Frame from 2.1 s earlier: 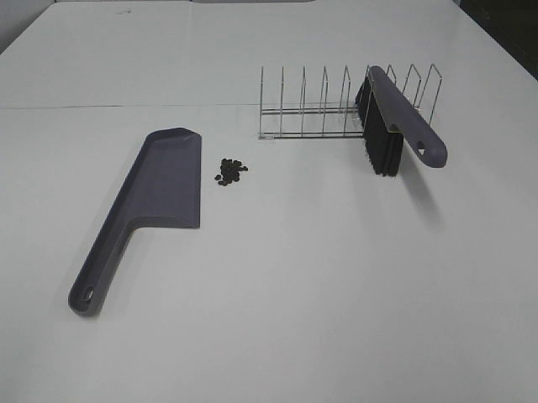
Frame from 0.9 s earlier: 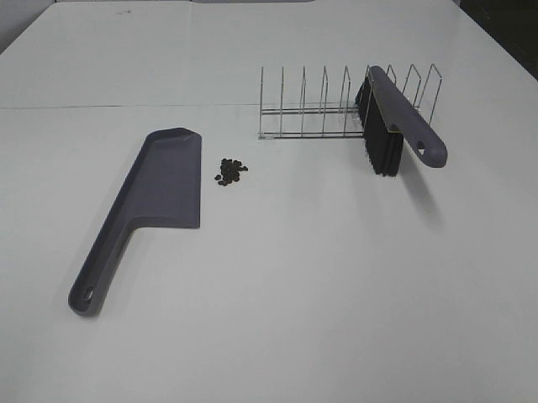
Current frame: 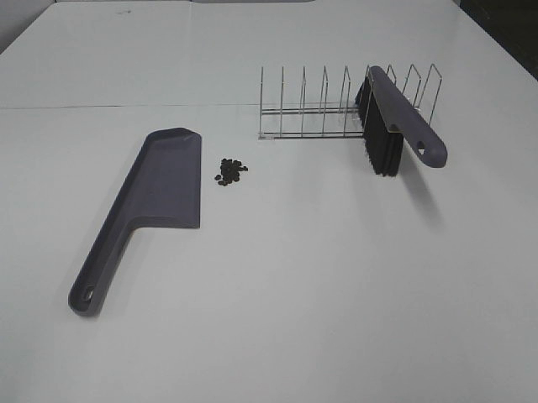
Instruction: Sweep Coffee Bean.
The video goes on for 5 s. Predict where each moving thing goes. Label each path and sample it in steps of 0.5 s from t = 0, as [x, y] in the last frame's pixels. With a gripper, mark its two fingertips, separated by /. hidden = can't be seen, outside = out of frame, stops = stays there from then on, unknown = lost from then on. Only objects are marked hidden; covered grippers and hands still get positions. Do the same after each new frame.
left gripper: outside outside outside outside outside outside outside outside [51, 208]/[110, 201] [73, 234]/[117, 232] [96, 260]/[124, 264]

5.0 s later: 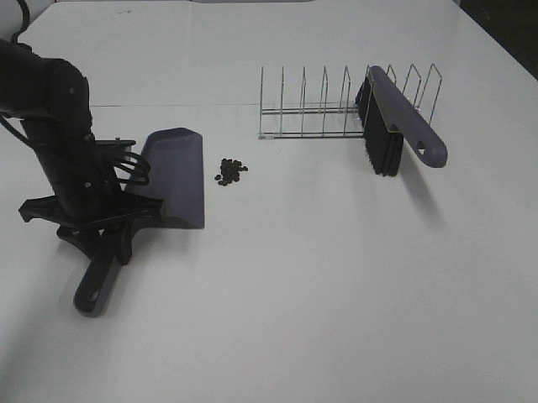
purple-gray dustpan: [150, 203] [136, 180] [127, 166] [126, 167] [127, 168] [127, 169] [127, 170] [128, 170] [130, 170] [130, 173] [131, 178]
left gripper: [96, 260]/[124, 264] [78, 237]/[109, 241] [66, 223]/[99, 227] [65, 223]/[98, 227] [65, 223]/[98, 227] [65, 223]/[98, 227] [65, 223]/[98, 226] [66, 222]/[99, 225] stops
right gripper: outside outside outside outside outside outside outside [385, 61]/[430, 59] [373, 91]/[413, 88] [373, 105]/[410, 102] [373, 119]/[405, 115]

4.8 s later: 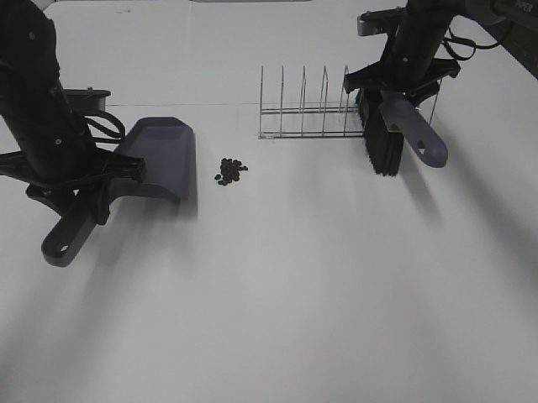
purple-gray brush with black bristles: [395, 123] [390, 121] [400, 102] [421, 72] [419, 80] [403, 121] [397, 130] [403, 133] [402, 127] [421, 78] [393, 78]
right gripper: [372, 116]/[407, 112] [375, 120]/[403, 116] [382, 83]/[403, 78] [397, 47]/[421, 42] [395, 55]/[418, 50] [385, 88]/[407, 84] [381, 97]/[403, 93] [382, 128]/[410, 123] [382, 123]/[410, 118] [395, 69]/[429, 61] [356, 65]/[395, 55]

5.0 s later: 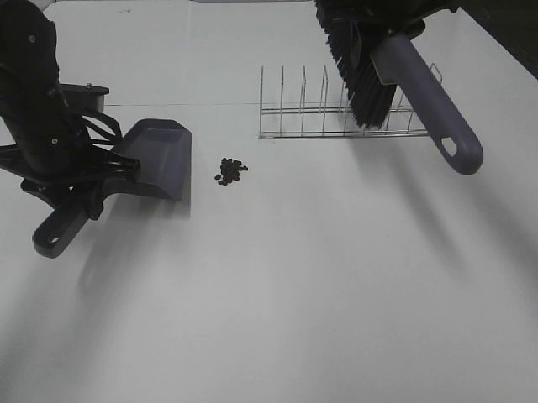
purple-gray dustpan: [125, 176] [120, 190] [138, 214] [146, 213] [145, 216] [142, 217] [123, 199] [140, 218] [143, 219] stops
purple-gray brush with black bristles: [393, 78] [400, 103] [402, 108] [402, 108] [402, 108] [402, 108] [397, 109] [397, 117] [340, 144] [279, 172] [218, 201]
coffee beans: [230, 171] [230, 171] [230, 171] [230, 171] [230, 171] [230, 171] [230, 171] [230, 171] [216, 174] [200, 177] [185, 180]
left gripper: [61, 214]/[94, 219] [55, 232]/[89, 237] [77, 267]/[109, 270] [88, 267]/[120, 269] [89, 274]/[121, 275] [87, 276]/[118, 279] [66, 256]/[98, 259] [84, 274]/[115, 278] [87, 275]/[118, 279] stops
right gripper: [356, 65]/[395, 55] [359, 96]/[397, 86] [361, 103]/[398, 92] [361, 103]/[398, 92] [361, 103]/[398, 92] [361, 103]/[398, 92] [356, 105]/[393, 94] [358, 114]/[395, 103] [304, 143]/[337, 131] [245, 174]/[274, 161] [187, 206]/[212, 191]

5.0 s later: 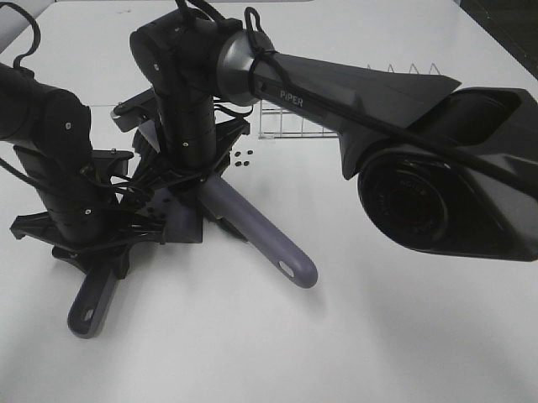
purple-gray brush with black bristles: [218, 201] [258, 122] [322, 130] [316, 166] [271, 173] [265, 142] [305, 121] [298, 144] [262, 171] [217, 191] [207, 192]
coffee beans: [185, 180] [185, 180] [185, 180] [185, 180] [172, 186] [166, 190] [166, 190] [166, 190] [166, 190] [158, 190] [156, 187]
right gripper: [187, 206]/[212, 191] [228, 122]/[252, 109] [290, 136]/[312, 122] [288, 177]/[307, 163] [243, 181]/[262, 168] [236, 148]/[259, 134] [278, 126]/[302, 112] [272, 150]/[297, 138] [236, 179]/[262, 168] [186, 193]/[215, 185] [176, 196]/[207, 186]

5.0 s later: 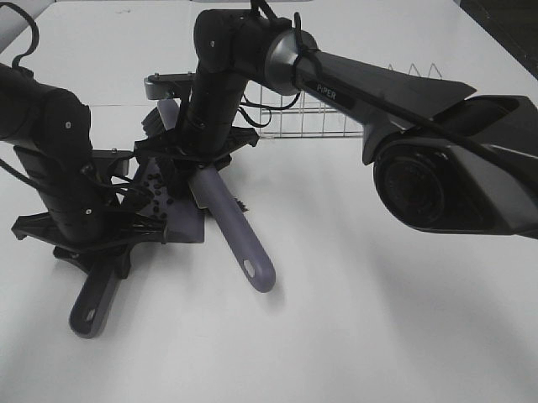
purple-gray brush with black bristles: [207, 192] [232, 141] [264, 97] [337, 104] [411, 110] [454, 126] [433, 163] [429, 161] [415, 149] [396, 133] [398, 108]
right gripper: [176, 196]/[207, 186] [200, 143]/[231, 133] [230, 98]/[261, 87] [303, 101]/[337, 91] [376, 105]/[413, 94] [418, 120]/[455, 109] [398, 159]/[432, 146] [397, 158]/[429, 146] [386, 148]/[417, 137] [373, 131]/[403, 123] [374, 109]/[405, 100]

